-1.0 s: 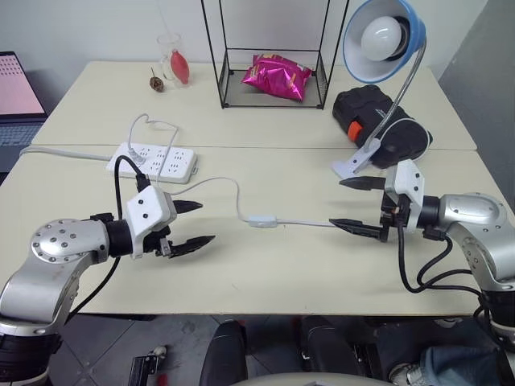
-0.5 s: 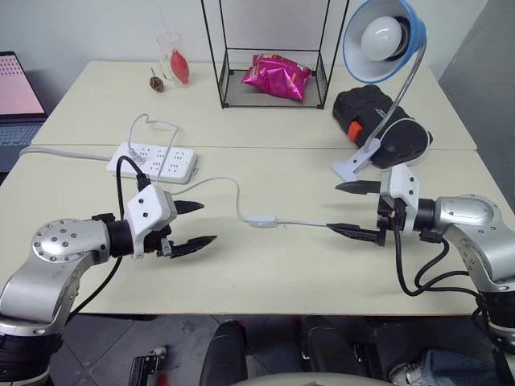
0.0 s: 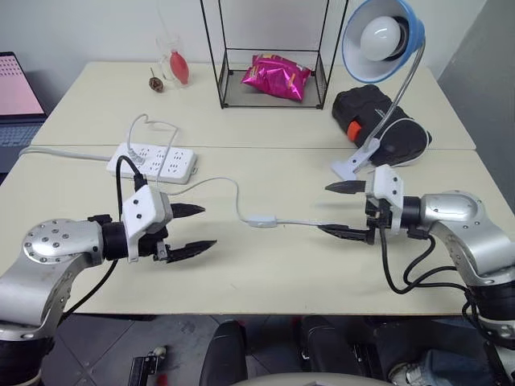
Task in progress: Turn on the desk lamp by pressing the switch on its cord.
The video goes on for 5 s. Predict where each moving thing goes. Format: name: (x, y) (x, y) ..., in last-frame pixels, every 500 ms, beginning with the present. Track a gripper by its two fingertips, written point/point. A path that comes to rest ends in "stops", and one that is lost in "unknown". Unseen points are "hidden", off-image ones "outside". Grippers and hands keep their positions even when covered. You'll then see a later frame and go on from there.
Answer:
left gripper: (206, 210)/(217, 240) (214, 218)/(222, 252) (218, 229)/(224, 264) (215, 231)/(221, 265) (213, 223)/(221, 257) (228, 208)/(238, 240) (251, 203)/(261, 233) (260, 209)/(266, 232) (262, 218)/(266, 230) (251, 214)/(256, 239) (236, 210)/(243, 249)
right gripper: (324, 188)/(317, 227) (284, 200)/(281, 234) (267, 204)/(265, 236) (266, 213)/(265, 226) (266, 217)/(266, 227) (268, 214)/(268, 223) stops

